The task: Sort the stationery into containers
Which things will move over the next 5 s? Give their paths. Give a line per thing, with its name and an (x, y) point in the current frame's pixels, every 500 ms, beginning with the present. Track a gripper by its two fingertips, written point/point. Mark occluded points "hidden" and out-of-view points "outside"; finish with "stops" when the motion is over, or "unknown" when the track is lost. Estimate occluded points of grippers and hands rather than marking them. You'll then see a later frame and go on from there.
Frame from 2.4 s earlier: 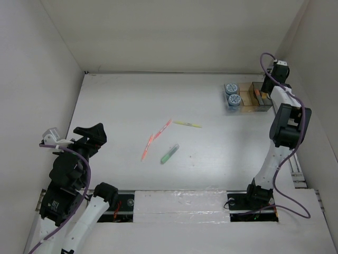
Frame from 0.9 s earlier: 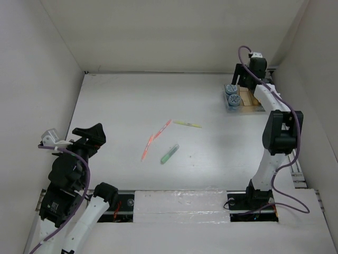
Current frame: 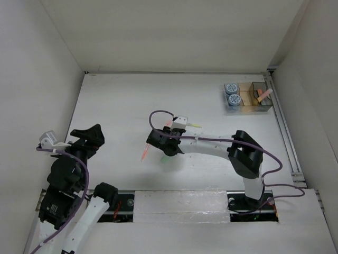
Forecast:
green highlighter: (170, 154) (170, 154) (171, 153) (190, 132) (230, 112) (260, 98) (268, 96) (271, 95) (269, 98) (268, 98) (265, 98)
robot's right gripper: (169, 141)/(182, 144) (168, 144)/(180, 148) (173, 147)/(175, 148) (187, 134)/(189, 135) (238, 98)/(240, 100) (265, 102)/(266, 103) (275, 89)/(277, 91) (271, 90)/(273, 92) (272, 93)/(274, 95) (269, 93)/(271, 94) (266, 92)/(268, 94)

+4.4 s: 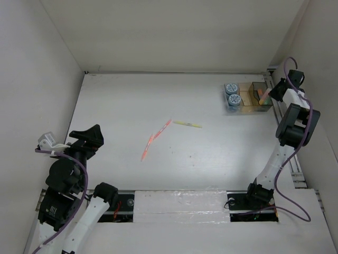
thin yellow pen: (187, 124) (187, 124) (187, 124) (187, 124) (187, 124) (187, 124) (187, 124) (187, 124) (188, 126) (189, 126) (216, 104)
chunky peach and orange highlighter: (265, 96) (261, 97) (258, 97) stops
robot's left gripper: (83, 135)/(97, 123) (84, 135)/(98, 123) (84, 135)/(98, 123) (84, 135)/(98, 123) (84, 135)/(99, 123) (86, 134)/(100, 122) (86, 134)/(100, 122) (86, 134)/(100, 122) (86, 134)/(100, 122) (86, 134)/(100, 122) (97, 129)/(114, 118)
robot's right gripper: (270, 93)/(272, 95) (266, 92)/(268, 93) (263, 92)/(265, 93) (262, 92)/(266, 94) (255, 90)/(262, 93) (213, 77)/(221, 77) (180, 120)/(187, 111) (184, 124)/(191, 116) (187, 128)/(190, 123) (189, 126)/(189, 126) (226, 96)/(226, 96)

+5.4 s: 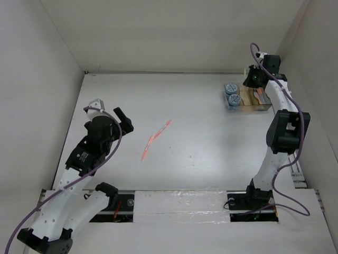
thin yellow pen: (245, 81) (251, 88) (249, 92) (242, 96) stops
thin pink-orange pen: (163, 129) (163, 129) (163, 129) (163, 129) (163, 129) (163, 129) (163, 129) (163, 129) (165, 129) (180, 118) (231, 79)
robot's left gripper: (111, 128)/(129, 119) (111, 127)/(129, 119) (110, 126)/(128, 118) (110, 126)/(128, 118) (109, 126)/(127, 118) (105, 127)/(123, 118) (104, 127)/(122, 118) (103, 127)/(120, 118) stops
robot's right gripper: (245, 83)/(245, 83) (253, 90)/(253, 90) (250, 92)/(251, 92) (243, 92)/(249, 94) (236, 87)/(245, 89) (184, 103)/(196, 104) (164, 122)/(172, 125) (162, 120)/(169, 124) (166, 125)/(169, 126) (180, 118)/(180, 118) (237, 72)/(237, 72)

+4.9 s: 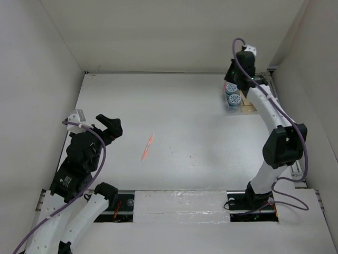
thin pink-orange pen: (228, 79) (247, 81) (253, 88) (252, 91) (250, 93) (249, 94) (247, 97) stops
thin orange pen: (147, 148) (147, 148) (147, 148) (147, 148) (147, 148) (147, 148) (147, 148) (147, 148) (150, 148) (169, 149) (194, 143)
robot's left gripper: (101, 128)/(119, 118) (102, 127)/(119, 119) (103, 127)/(121, 119) (104, 127)/(121, 118) (104, 127)/(122, 118) (104, 127)/(122, 118) (104, 127)/(121, 118) (103, 127)/(121, 118) (89, 134)/(103, 121) stops
robot's right gripper: (227, 75)/(227, 75) (247, 80)/(248, 80) (257, 82)/(257, 82) (254, 88)/(254, 88) (250, 90)/(251, 91) (249, 93)/(249, 93) (244, 92)/(250, 95) (232, 79)/(241, 81) (150, 129)/(158, 128) (141, 147)/(149, 146) (150, 139)/(168, 136)

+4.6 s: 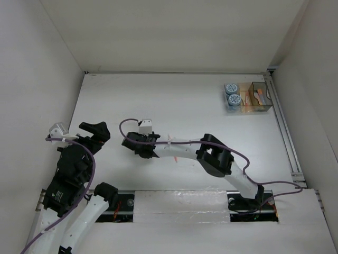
thin orange pen: (173, 149) (201, 141) (228, 133) hidden hidden (271, 119) (275, 122) (276, 123) (276, 122) (274, 120) (270, 120)
robot's right gripper: (141, 146)/(150, 145) (162, 131)/(180, 128) (212, 122)/(229, 121) (233, 124)/(249, 127) (239, 114)/(255, 118) (256, 106)/(272, 115) (273, 113)/(286, 125) (271, 117)/(283, 128) (273, 119)/(279, 125) (275, 120)/(275, 120) (270, 121)/(270, 121)

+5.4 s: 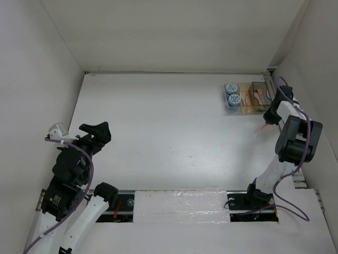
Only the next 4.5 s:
thin orange pen: (268, 122) (267, 101) (250, 83) (249, 83) (252, 88) (248, 91) (245, 98) stops
robot's left gripper: (91, 132)/(106, 121) (91, 132)/(106, 121) (91, 132)/(106, 121) (93, 131)/(108, 121) (93, 131)/(109, 121) (94, 131)/(109, 121) (94, 131)/(109, 121) (93, 131)/(109, 121) (87, 134)/(101, 123) (73, 144)/(82, 132)
robot's right gripper: (269, 122)/(269, 122) (268, 98)/(268, 98) (250, 81)/(250, 81) (249, 81)/(249, 81) (252, 86)/(252, 86) (248, 90)/(249, 91) (245, 93)/(249, 95) (239, 74)/(251, 77) (246, 113)/(266, 110) (251, 134)/(272, 129)

